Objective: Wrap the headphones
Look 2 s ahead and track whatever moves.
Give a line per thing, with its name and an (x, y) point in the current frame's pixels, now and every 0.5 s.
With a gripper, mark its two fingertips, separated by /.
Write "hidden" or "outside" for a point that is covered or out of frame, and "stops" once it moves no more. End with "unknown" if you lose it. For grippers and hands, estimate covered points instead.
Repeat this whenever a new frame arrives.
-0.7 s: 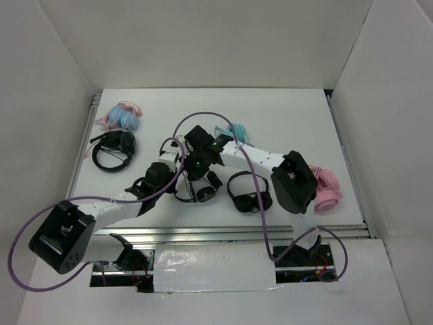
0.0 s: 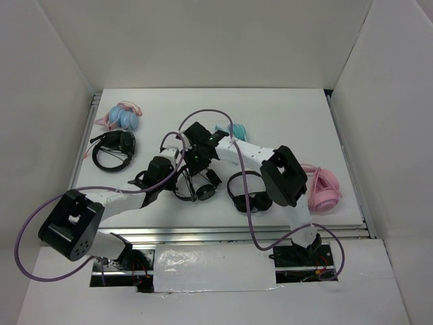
robot's left gripper: (176, 179)/(176, 179) (173, 179)/(176, 179) (166, 172)/(177, 172) (127, 154)/(148, 145) (115, 161)/(133, 147)
robot's right gripper: (191, 176)/(194, 174) (191, 176)/(195, 173) (185, 156)/(194, 151) (236, 146)/(257, 145) (274, 153)/(294, 160)

